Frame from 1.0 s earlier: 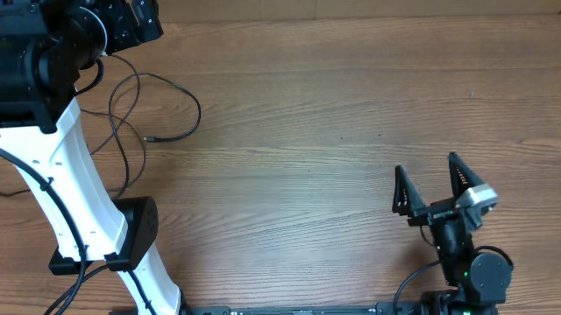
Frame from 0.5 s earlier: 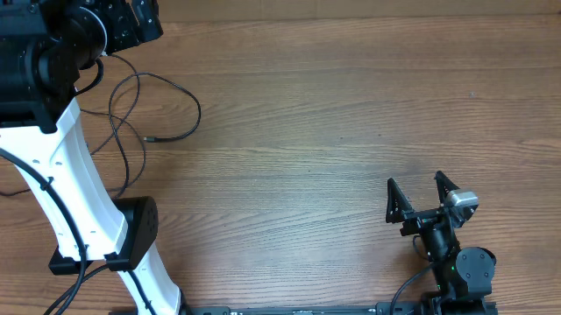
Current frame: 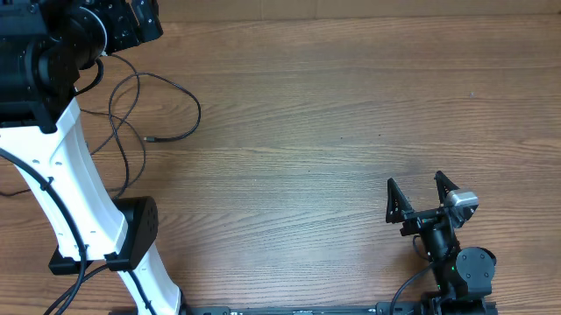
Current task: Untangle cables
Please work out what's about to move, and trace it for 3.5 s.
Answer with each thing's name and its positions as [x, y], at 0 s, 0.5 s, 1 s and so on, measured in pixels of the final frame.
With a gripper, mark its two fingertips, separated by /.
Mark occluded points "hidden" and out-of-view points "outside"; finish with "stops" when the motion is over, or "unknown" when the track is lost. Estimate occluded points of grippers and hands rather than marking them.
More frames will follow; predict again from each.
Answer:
robot's left gripper: [99, 24]/[156, 6] [100, 25]/[157, 6] [119, 56]/[173, 46] [139, 131]/[190, 132] [146, 176]/[194, 176] [148, 185]/[196, 185] stops

